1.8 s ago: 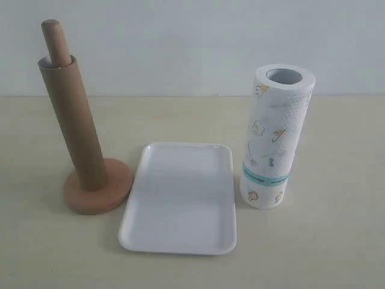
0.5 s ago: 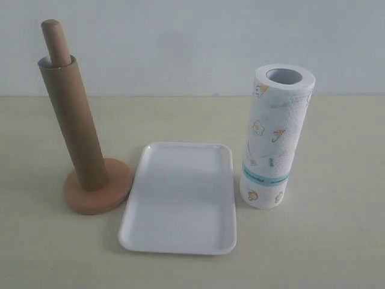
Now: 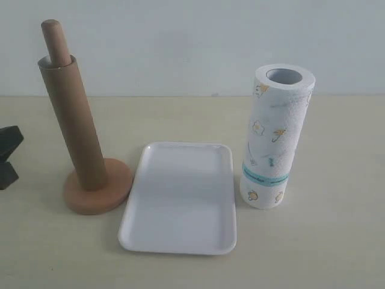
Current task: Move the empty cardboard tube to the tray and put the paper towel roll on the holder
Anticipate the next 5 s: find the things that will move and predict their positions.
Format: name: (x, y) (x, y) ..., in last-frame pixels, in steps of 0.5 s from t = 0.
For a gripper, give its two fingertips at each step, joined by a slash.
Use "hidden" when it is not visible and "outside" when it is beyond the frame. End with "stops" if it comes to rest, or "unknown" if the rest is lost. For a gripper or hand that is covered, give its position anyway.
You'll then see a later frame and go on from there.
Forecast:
brown cardboard tube: (76, 124) (76, 124) (76, 124) (76, 124) (76, 124) (77, 124) (77, 121) (68, 96) (27, 3) (9, 0) (47, 6)
robot's left gripper: (18, 131)/(21, 131) (24, 108)/(26, 108) (33, 131)/(71, 142) (46, 138)/(87, 149) (54, 112)/(94, 124) (67, 101)/(94, 109) (68, 105)/(92, 111) (57, 76)/(83, 82) outside outside outside

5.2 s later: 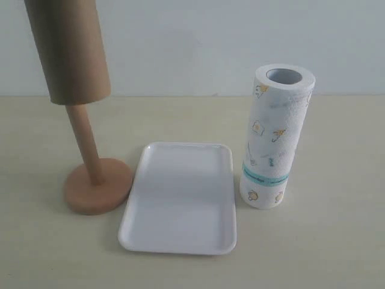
brown cardboard tube: (62, 9) (102, 18) (123, 45) (105, 28) (84, 20) (77, 29) (129, 92) (166, 147) (182, 163) (180, 178) (179, 187)
robot's left gripper: outside outside outside outside outside outside (150, 80)/(188, 86) (163, 118)/(194, 117) (177, 142)/(206, 142) (173, 158)/(200, 156) (172, 162)/(199, 160)

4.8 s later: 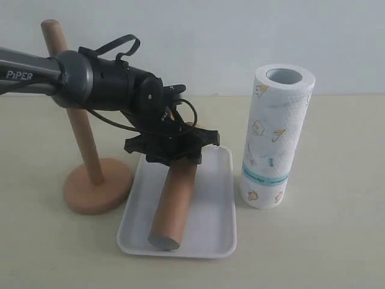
robot's left gripper: (172, 163)/(199, 161) (171, 164)/(198, 162) (167, 165)/(200, 163) (163, 149)/(196, 150) (149, 121)/(175, 125) (152, 114)/(155, 115) (140, 143)/(143, 143) (104, 195)/(106, 196) (103, 192)/(106, 193) outside outside

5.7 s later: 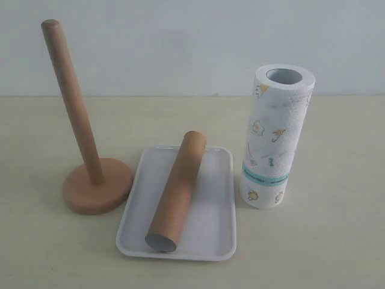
robot's right gripper: outside outside outside outside outside outside outside outside (373, 87)/(376, 88) (287, 169)/(289, 169) (286, 165)/(288, 165)

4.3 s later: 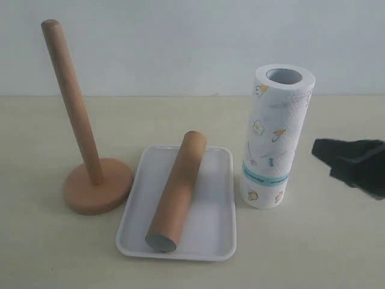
printed white paper towel roll: (275, 136) (275, 136) (275, 136) (275, 136) (275, 136) (275, 136) (275, 136) (275, 136) (275, 136) (275, 113) (279, 55)
robot's right gripper: (313, 143)/(316, 143) (285, 171)/(288, 171) (291, 156)/(294, 156) (268, 157)/(313, 150) (272, 142)/(321, 123) (267, 121)/(316, 103) (269, 116)/(320, 101) (254, 128)/(299, 117) (251, 137)/(283, 126) (250, 138)/(282, 126) (264, 99)/(301, 87)

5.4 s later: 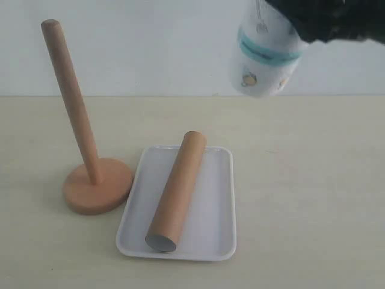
printed white paper towel roll: (282, 9) hidden hidden hidden (28, 0) (42, 17) (47, 63) (53, 100) (69, 117) (78, 127) (78, 126)
wooden paper towel holder: (85, 137) (85, 137) (85, 137) (85, 137) (85, 137) (84, 137) (77, 138) (70, 141) (74, 142) (78, 142) (79, 141)
robot's right gripper: outside outside outside outside outside outside (4, 62)/(58, 48) (14, 107)/(63, 89) (47, 134)/(90, 116) (55, 133)/(96, 114) (61, 133)/(114, 108)

